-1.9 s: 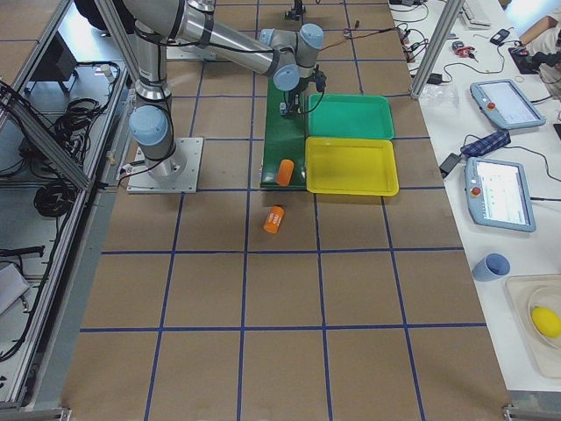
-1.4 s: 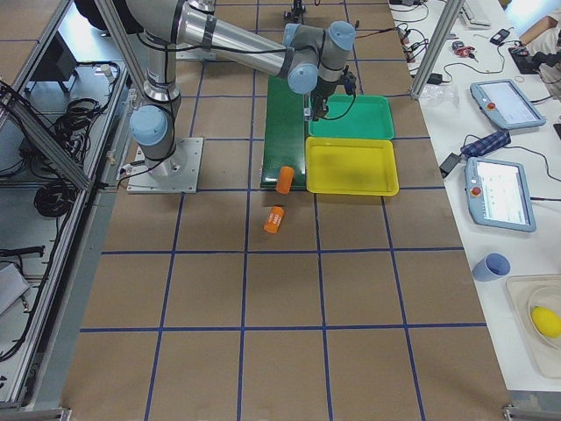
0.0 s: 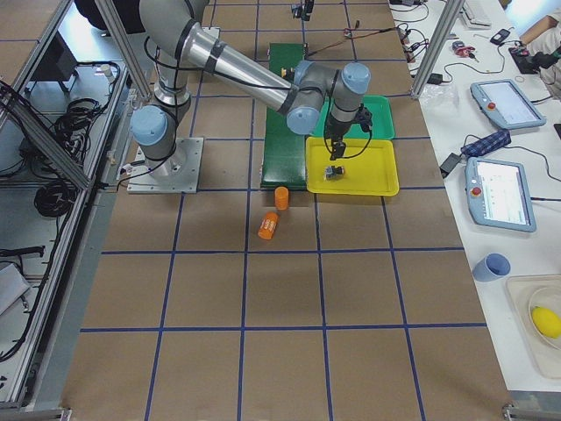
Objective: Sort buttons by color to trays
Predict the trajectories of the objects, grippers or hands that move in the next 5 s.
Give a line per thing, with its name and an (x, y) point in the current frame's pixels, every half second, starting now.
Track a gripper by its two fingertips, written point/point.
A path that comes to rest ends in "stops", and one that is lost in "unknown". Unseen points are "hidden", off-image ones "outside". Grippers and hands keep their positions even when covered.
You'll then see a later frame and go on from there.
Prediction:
robot's left gripper: (304, 18)/(305, 22) (299, 35)/(300, 39) (296, 44)/(297, 48) (294, 37)/(297, 45) (300, 6)/(304, 16) outside/(304, 2) outside/(299, 6) (295, 3)/(297, 12) (295, 7)/(296, 14) (295, 3)/(295, 7) (299, 2)/(299, 6)
robot's right gripper: (326, 138)/(331, 158) (297, 123)/(300, 143) (294, 124)/(297, 144) (293, 121)/(298, 140) (294, 121)/(297, 141) (294, 119)/(295, 139) stops

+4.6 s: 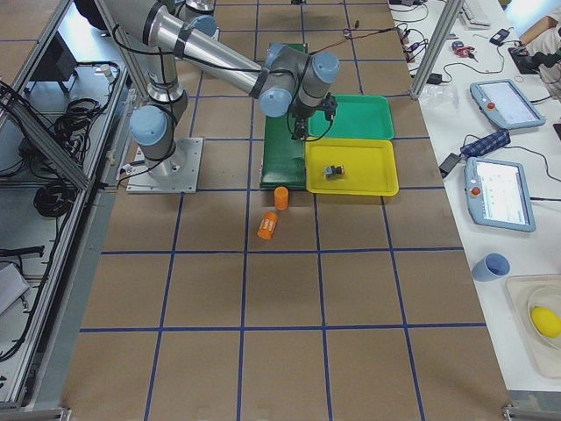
yellow push button: hidden hidden hidden (289, 118) (289, 121) (288, 124) (288, 128) (288, 132) (295, 134) (307, 134) (320, 136)
green push button: hidden hidden hidden (292, 35) (293, 38) (294, 41) (295, 43) (296, 45) (296, 48) (297, 50) (297, 52)
robot's left gripper: (295, 2)/(295, 6) (299, 3)/(299, 8) (295, 23)/(295, 27) (290, 33)/(290, 37) (289, 37)/(290, 41) (292, 41)/(292, 44) (292, 38)/(293, 45) (299, 14)/(300, 23) outside outside outside
robot's right gripper: (295, 118)/(295, 138) (296, 115)/(295, 135) (296, 115)/(296, 134) (295, 116)/(295, 136) (296, 112)/(295, 132) (295, 113)/(294, 133) (294, 120)/(292, 139) (293, 121)/(292, 140) (292, 125)/(291, 139) (295, 134)/(295, 140) (328, 131)/(329, 138)

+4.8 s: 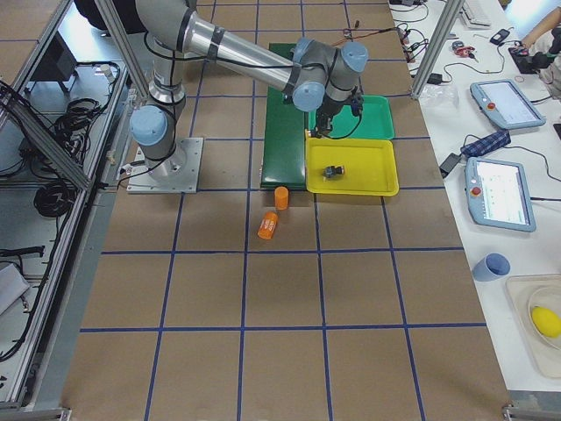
yellow push button: (315, 133) (332, 143) (344, 154) (344, 161) stops
green push button: (291, 98) (291, 102) (291, 105) hidden hidden hidden hidden (291, 125) (292, 128) (292, 132) (301, 128)
robot's right gripper: (316, 130)/(317, 136) (343, 142)/(344, 148) (344, 143)/(347, 157) (329, 129)/(332, 148) (305, 127)/(306, 146) (298, 112)/(297, 132) (295, 113)/(293, 133) (293, 114)/(292, 133) (291, 116)/(289, 136) (291, 123)/(290, 136) (298, 124)/(298, 133)

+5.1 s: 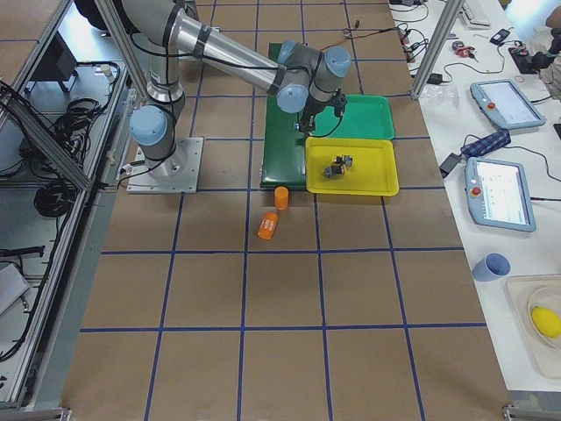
green push button: (303, 126) (322, 121) (340, 117) (343, 122) stops
robot's right gripper: (303, 122)/(303, 131) (331, 113)/(331, 122) (339, 113)/(339, 121) (339, 107)/(340, 126) (314, 129)/(317, 149) (299, 128)/(300, 149) (296, 121)/(295, 142) (294, 114)/(296, 135) (291, 116)/(300, 136) (289, 121)/(305, 137) (290, 125)/(310, 137)

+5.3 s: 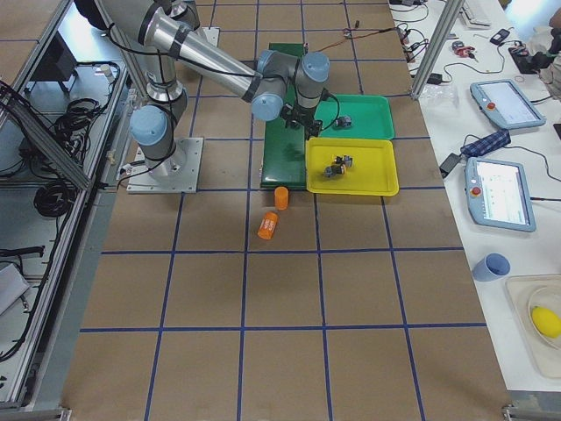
green push button: (295, 123) (295, 126) (295, 129) (295, 132) (297, 133) (311, 125) (325, 116) (332, 113) (335, 113) stops
robot's right gripper: (288, 127)/(309, 138) (286, 128)/(306, 139) (286, 126)/(305, 137) (287, 127)/(305, 137) (292, 132)/(301, 136) (299, 128)/(308, 133) (327, 111)/(334, 116) (342, 97)/(347, 104) (337, 96)/(339, 107) (341, 87)/(345, 104) (319, 80)/(326, 97)

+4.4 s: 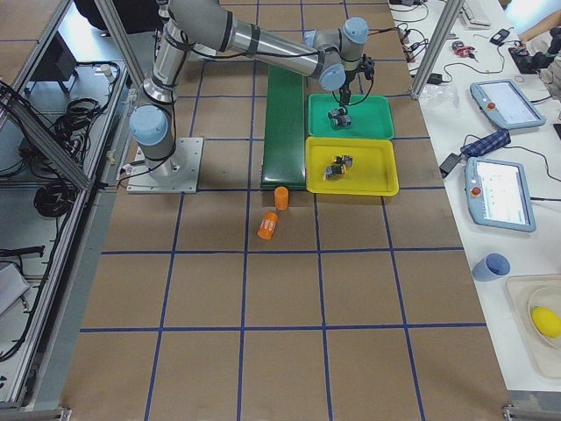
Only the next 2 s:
robot's right gripper: (340, 87)/(343, 104) (326, 82)/(332, 99) (305, 60)/(311, 77) (310, 51)/(316, 69) (311, 55)/(317, 73)

